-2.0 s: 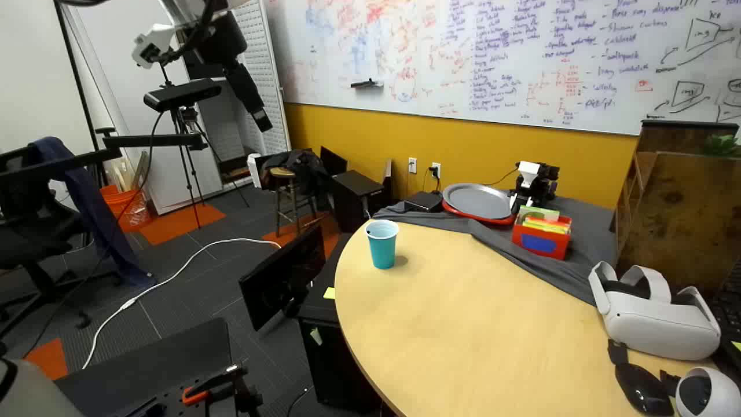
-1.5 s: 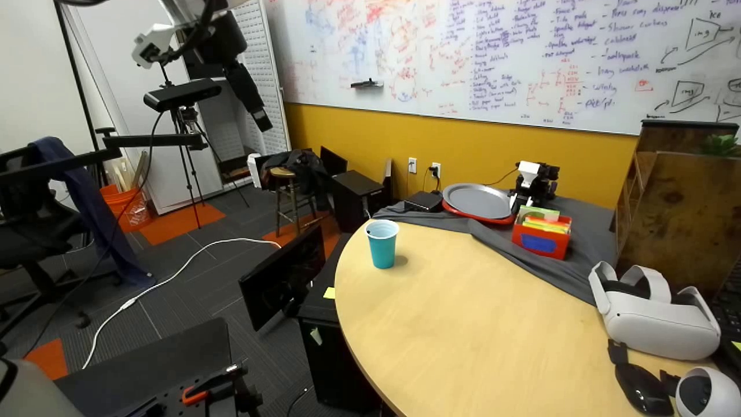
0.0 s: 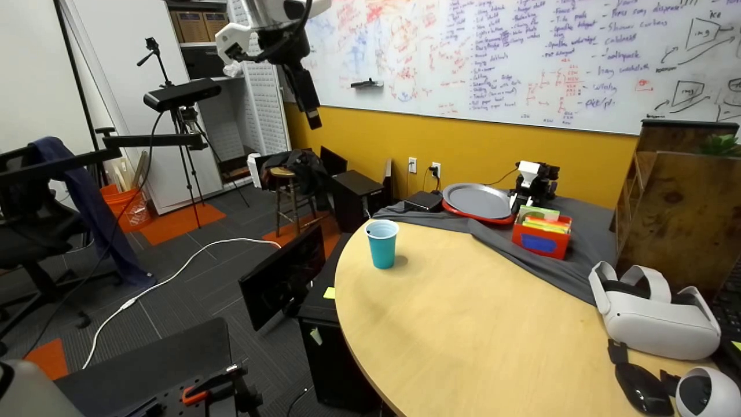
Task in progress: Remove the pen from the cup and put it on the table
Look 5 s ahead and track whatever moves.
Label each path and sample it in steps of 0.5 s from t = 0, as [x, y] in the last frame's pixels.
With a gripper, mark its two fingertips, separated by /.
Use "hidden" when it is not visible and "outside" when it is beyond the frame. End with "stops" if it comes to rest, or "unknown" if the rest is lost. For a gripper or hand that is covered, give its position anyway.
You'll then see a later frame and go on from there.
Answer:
gripper: [316, 128]/[305, 112] [330, 136]/[320, 120] [339, 151]/[330, 135] [345, 159]/[336, 142] [349, 165]/[340, 147] [365, 179]/[357, 161] [366, 192]/[359, 173] [367, 200]/[362, 185] [364, 211]/[359, 197] [369, 217]/[364, 203] [371, 218]/[367, 208]

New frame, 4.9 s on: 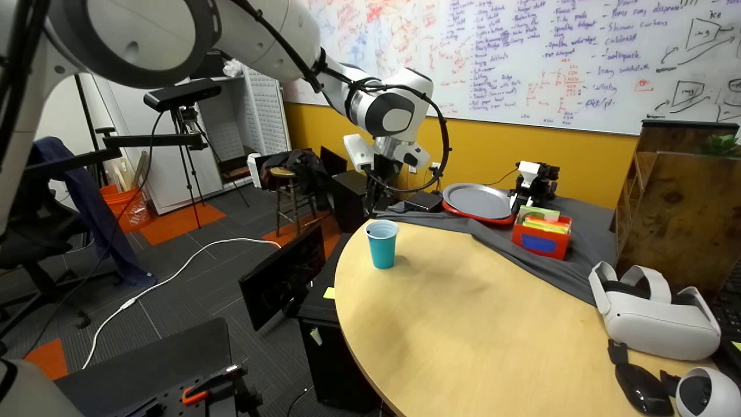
gripper: [371, 218]/[367, 208] [373, 223]/[369, 215] [376, 226]/[372, 219] [378, 228]/[375, 220] [379, 231]/[376, 224] [379, 234]/[376, 228] [379, 237]/[376, 230] [378, 236]/[376, 231] [378, 237]/[375, 231] [374, 237]/[371, 231] [371, 238]/[369, 232]

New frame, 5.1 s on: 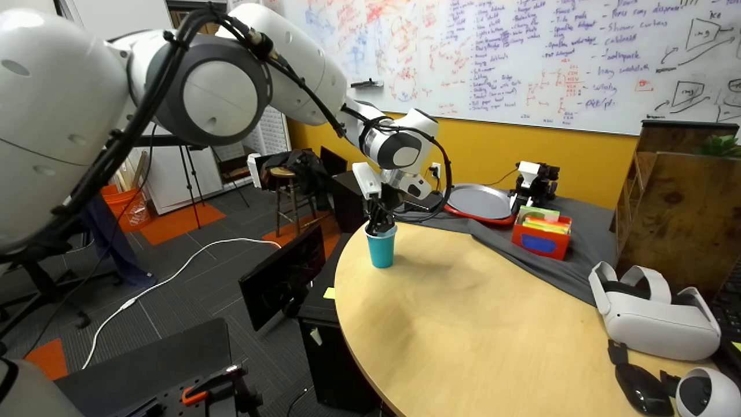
black and white marker pen: [379, 243] [380, 243] [381, 237] [382, 229] [383, 215] [387, 199] [407, 198] [433, 215] [442, 243] [452, 272] [456, 290]
gripper: [371, 238]/[369, 232] [370, 236]/[369, 234] [371, 231]/[370, 228] [372, 219]/[371, 216] [372, 204]/[371, 201] [373, 187]/[372, 184] [391, 185]/[390, 182] [418, 203]/[418, 200] [440, 229]/[440, 226] [433, 256]/[434, 253] [437, 275]/[438, 272]

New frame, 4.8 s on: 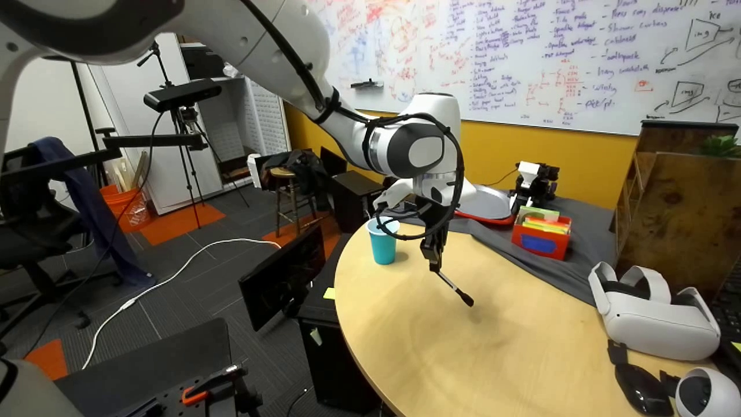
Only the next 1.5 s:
black and white marker pen: [454, 287] [458, 295] [441, 305] [441, 305]
gripper: [435, 269]/[436, 267] [438, 276]/[440, 273] [434, 277]/[443, 265] [429, 272]/[443, 253]

